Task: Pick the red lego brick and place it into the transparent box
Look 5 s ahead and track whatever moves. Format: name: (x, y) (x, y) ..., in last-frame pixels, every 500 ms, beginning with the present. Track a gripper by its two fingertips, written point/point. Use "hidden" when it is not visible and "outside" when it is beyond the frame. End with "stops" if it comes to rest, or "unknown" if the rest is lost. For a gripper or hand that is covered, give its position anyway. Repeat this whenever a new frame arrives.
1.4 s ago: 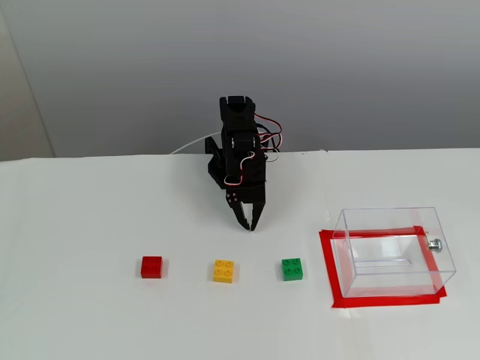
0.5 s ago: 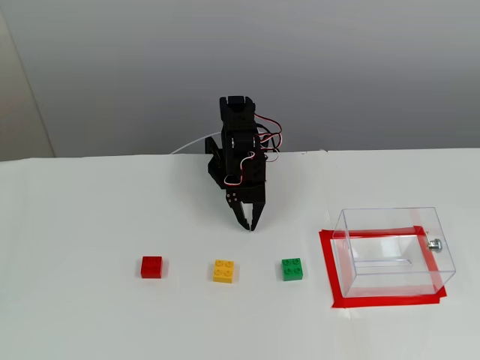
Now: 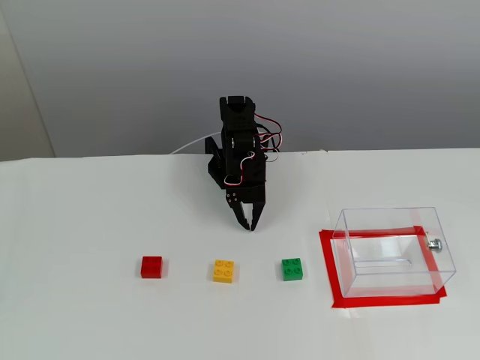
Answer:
gripper: (240, 239)/(240, 239) (240, 239)/(240, 239) (240, 239)/(240, 239) (227, 228)/(227, 228) (205, 225)/(205, 225) (184, 242)/(184, 242) (171, 253)/(171, 253) (152, 264)/(152, 264) (151, 265)/(165, 269) (154, 265)/(193, 273) (163, 269)/(202, 274)

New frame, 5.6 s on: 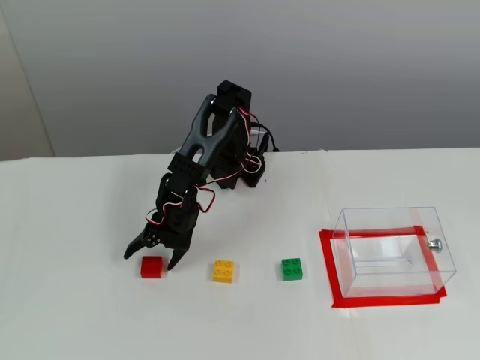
red lego brick: (151, 267) (151, 267) (151, 267) (157, 267) (157, 268) (149, 263) (174, 247) (233, 236) (292, 225) (350, 213) (374, 216)
gripper: (158, 275)/(197, 284) (159, 275)/(197, 285) (160, 275)/(197, 285) (160, 276)/(180, 282) (158, 277)/(175, 282) (146, 277)/(162, 285) (171, 265)/(188, 272) (213, 267)/(233, 271) (288, 257)/(309, 253) (347, 232)/(362, 222) (378, 221)/(388, 209)

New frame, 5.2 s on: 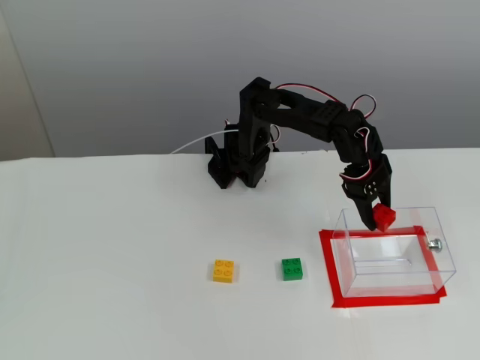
red lego brick: (383, 218) (401, 229) (404, 223) (380, 241) (381, 262) stops
gripper: (379, 229)/(389, 217) (397, 241)/(406, 229) (401, 234)/(409, 221) (399, 235)/(416, 209) (399, 238)/(407, 225) (398, 231)/(399, 230) (341, 213)/(341, 213) (272, 187)/(272, 187) (255, 194)/(255, 194) (254, 220)/(254, 220) (249, 245)/(249, 245)

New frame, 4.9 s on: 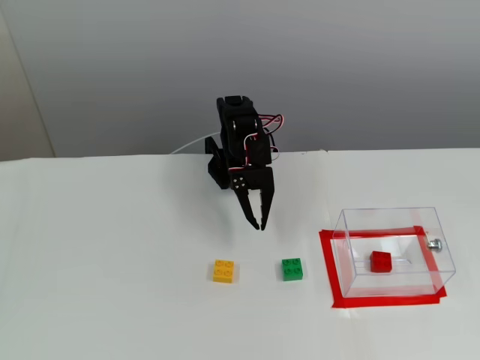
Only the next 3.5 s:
gripper: (251, 242)/(251, 242) (236, 260)/(236, 260) (235, 255)/(235, 255) (235, 239)/(235, 239) (238, 239)/(238, 239) stops

